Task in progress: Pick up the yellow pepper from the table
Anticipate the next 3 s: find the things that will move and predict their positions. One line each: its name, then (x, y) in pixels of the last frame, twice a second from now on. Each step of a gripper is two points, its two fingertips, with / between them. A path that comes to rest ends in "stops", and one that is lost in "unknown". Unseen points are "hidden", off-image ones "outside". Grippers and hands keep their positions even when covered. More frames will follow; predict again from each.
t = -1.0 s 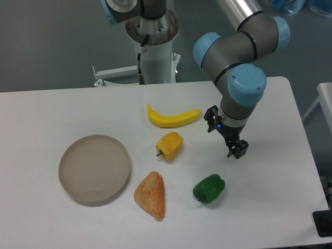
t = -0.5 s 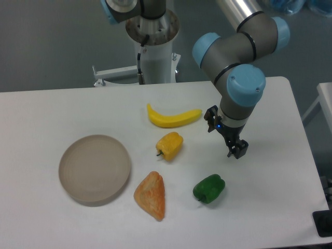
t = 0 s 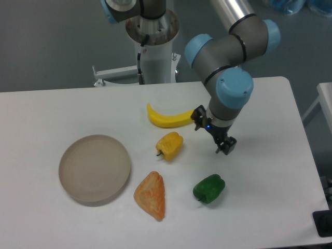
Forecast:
yellow pepper: (170, 146) (170, 146) (170, 146) (168, 146) (184, 144) (202, 145) (213, 145)
gripper: (221, 149)/(202, 129) (192, 148)/(172, 130) (184, 149)/(165, 131) (175, 148)/(166, 139) (187, 142)/(186, 141) (218, 141)/(216, 139) (219, 147)/(217, 145)

